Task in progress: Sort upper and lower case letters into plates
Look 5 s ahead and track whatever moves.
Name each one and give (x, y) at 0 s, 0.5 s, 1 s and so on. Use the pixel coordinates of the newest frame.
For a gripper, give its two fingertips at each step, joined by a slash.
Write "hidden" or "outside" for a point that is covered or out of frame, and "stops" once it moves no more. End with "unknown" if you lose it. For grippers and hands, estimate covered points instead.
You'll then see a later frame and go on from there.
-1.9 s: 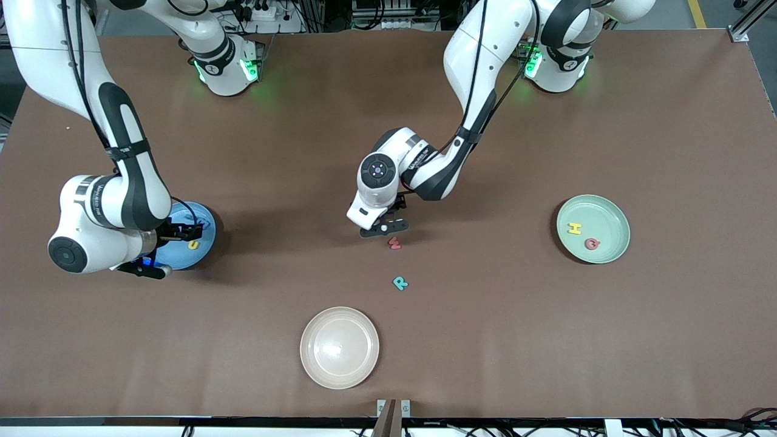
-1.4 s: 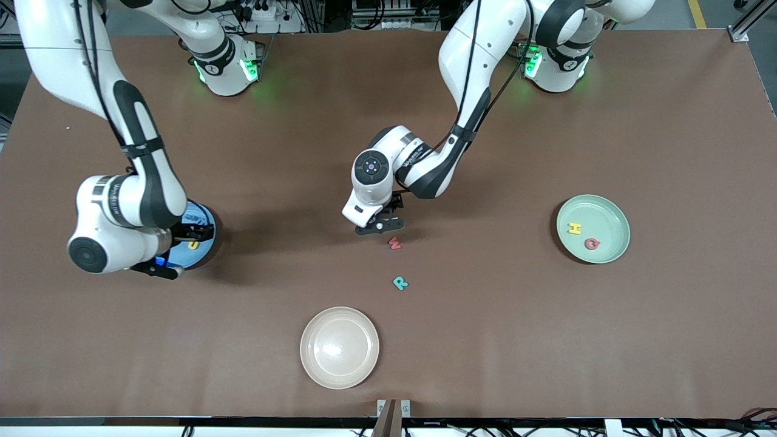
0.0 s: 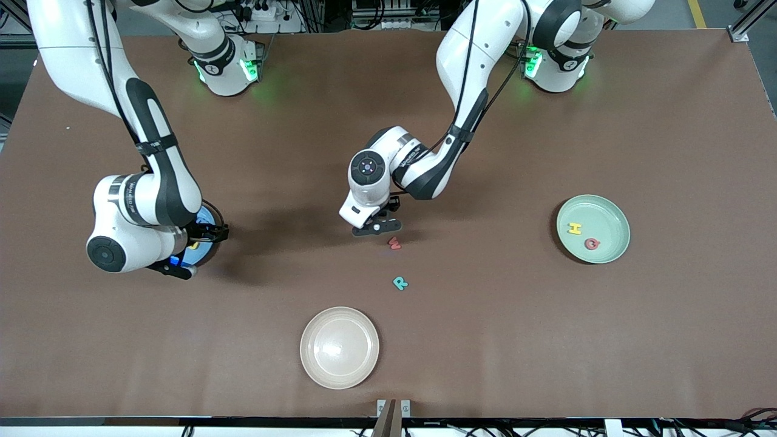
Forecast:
robot's left gripper: (364, 215)/(382, 212) (366, 215)/(379, 213) (369, 213)/(383, 211) (397, 218)/(411, 215) (446, 229)/(462, 225) (531, 236)/(547, 233) (571, 223)/(587, 222) (585, 224)/(600, 223) (583, 220)/(598, 220) (578, 220)/(608, 221) (560, 226)/(595, 229)
robot's right gripper: (196, 218)/(225, 227) (202, 218)/(231, 228) (226, 218)/(254, 232) (248, 217)/(274, 233) (310, 224)/(333, 245) (339, 231)/(357, 256) (371, 224)/(385, 249) (384, 225)/(396, 251) stops

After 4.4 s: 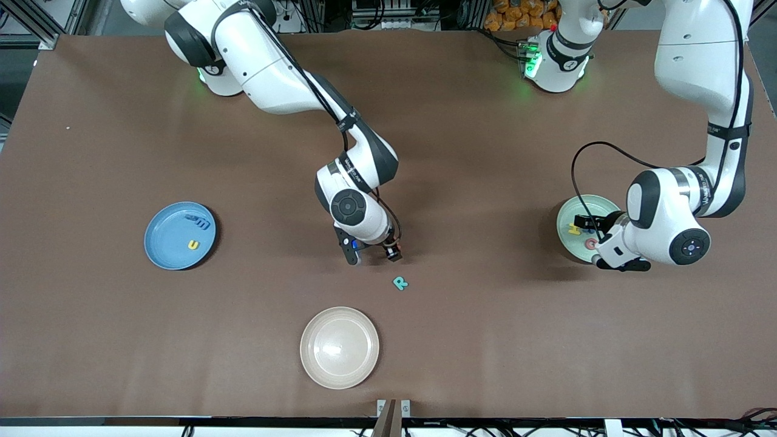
red lowercase letter w: (395, 243) (395, 243) (395, 243) hidden hidden hidden hidden (241, 238) (184, 241) (162, 240) (169, 239)
robot's left gripper: (579, 219)/(607, 221) (562, 225)/(597, 228) (542, 226)/(577, 230) (506, 226)/(543, 234) (469, 225)/(507, 233) (462, 239)/(499, 244) (453, 251)/(490, 255) (429, 263)/(465, 263) (406, 268)/(440, 270) (390, 277)/(423, 279) (390, 276)/(422, 282)
robot's right gripper: (386, 227)/(397, 251) (388, 228)/(398, 250) (390, 232)/(398, 248) (392, 235)/(397, 246) (391, 235)/(396, 246) (376, 238)/(381, 249) (324, 238)/(332, 249) (236, 233)/(248, 241) (168, 239)/(182, 243) (157, 239)/(170, 241) (163, 233)/(175, 235)

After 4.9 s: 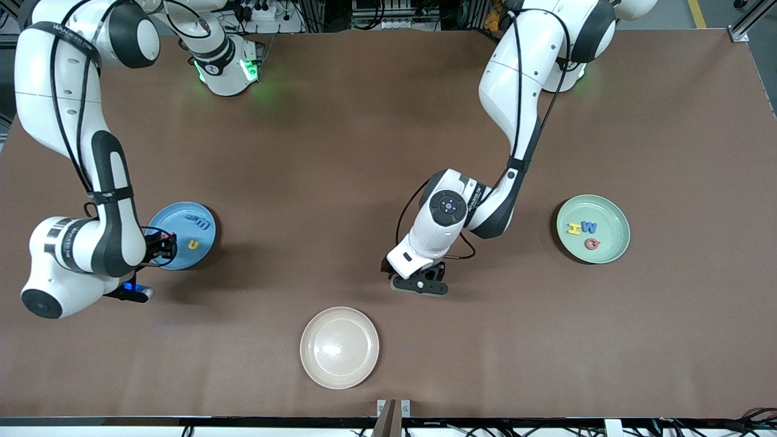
robot's left gripper: (390, 277)/(422, 282) (393, 271)/(423, 279) (388, 268)/(419, 277) (390, 271)/(420, 283) (386, 271)/(414, 286) (386, 273)/(413, 290) (385, 274)/(412, 291) (385, 275)/(408, 290) (383, 275)/(407, 291) stops
robot's right gripper: (161, 234)/(174, 237) (163, 231)/(179, 234) (153, 232)/(184, 238) (137, 227)/(173, 232) (99, 212)/(138, 216) (74, 192)/(117, 197) (84, 184)/(128, 188) (107, 177)/(149, 178) (95, 180)/(140, 181) stops

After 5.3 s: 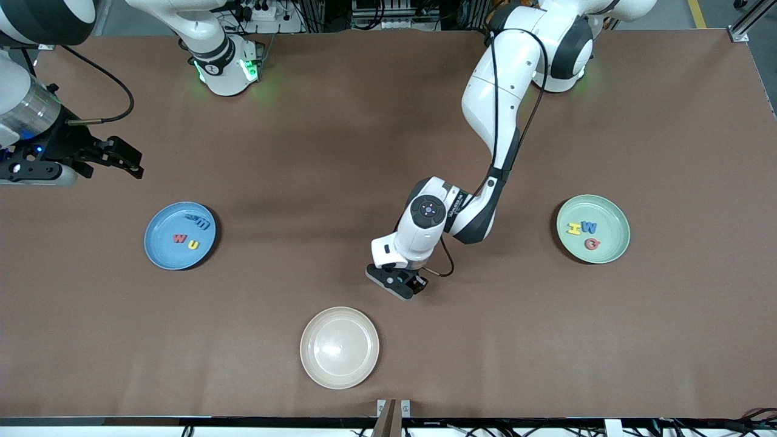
robot's left gripper: (387, 281)/(402, 291) (385, 279)/(401, 289) (383, 275)/(399, 287) (383, 273)/(399, 286) (384, 271)/(400, 284) (385, 271)/(398, 282) (388, 269)/(398, 277) (396, 262)/(406, 270) (418, 258)/(429, 266) (470, 253)/(482, 260) (539, 251)/(553, 256)
robot's right gripper: (94, 174)/(140, 175) (93, 173)/(139, 173) (87, 170)/(133, 171) (86, 167)/(132, 168) (84, 169)/(131, 170) (79, 169)/(126, 171) (74, 173)/(121, 175) (76, 175)/(123, 177) (75, 175)/(122, 178) (81, 169)/(129, 170) (76, 161)/(124, 162)

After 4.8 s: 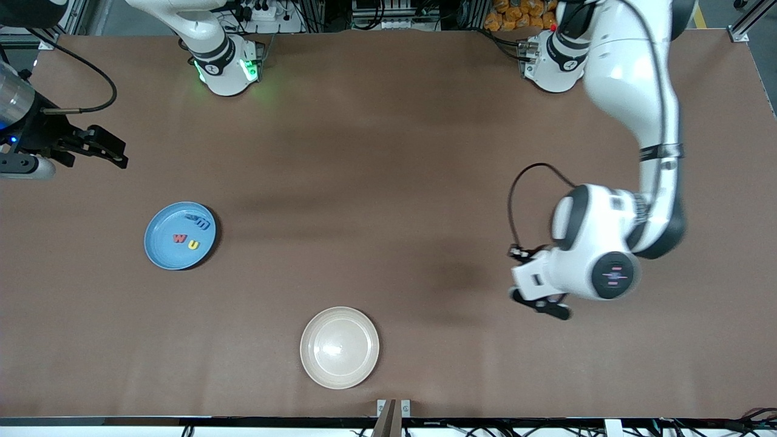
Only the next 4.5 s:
robot's left gripper: (516, 256)/(530, 262) (575, 241)/(589, 243) (587, 230)/(600, 231) (583, 227)/(604, 228) (585, 234)/(618, 237) (596, 234)/(632, 237) (621, 208)/(661, 207) (650, 174)/(692, 171) (656, 172)/(702, 168) (663, 180)/(710, 175)

